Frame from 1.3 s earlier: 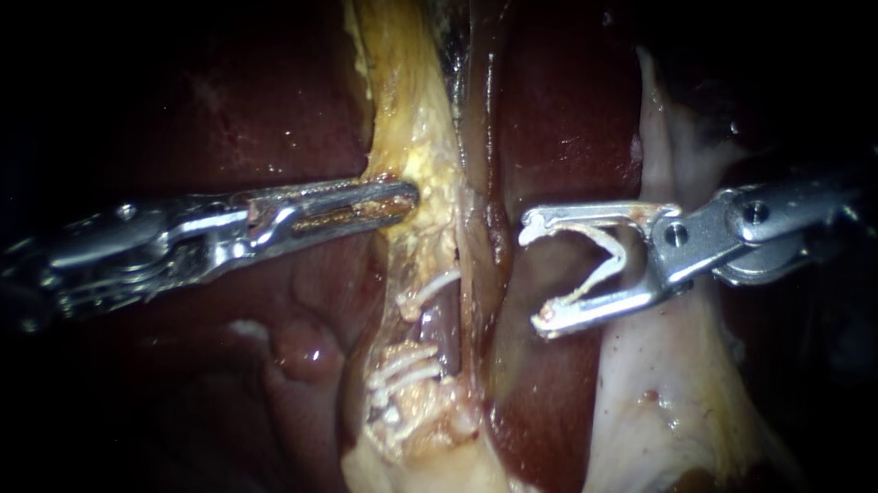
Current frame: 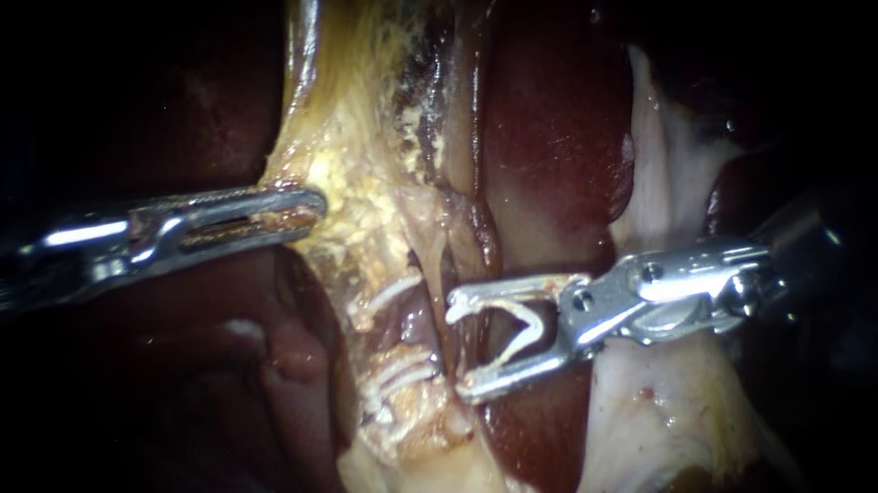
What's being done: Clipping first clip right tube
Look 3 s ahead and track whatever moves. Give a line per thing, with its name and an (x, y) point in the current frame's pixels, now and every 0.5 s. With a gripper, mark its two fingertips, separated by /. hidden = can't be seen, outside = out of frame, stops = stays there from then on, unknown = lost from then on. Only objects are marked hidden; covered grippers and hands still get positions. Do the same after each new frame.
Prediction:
white surgical clip: (497, 337) (495, 326) (472, 329) (462, 326) (453, 367) (418, 404) (414, 394)
right gripper: (450, 297)/(460, 393) (454, 288)/(458, 375) (434, 294)/(434, 374) (424, 294)/(423, 374) (412, 339)/(425, 416) (375, 379)/(397, 453) (372, 378)/(381, 429)

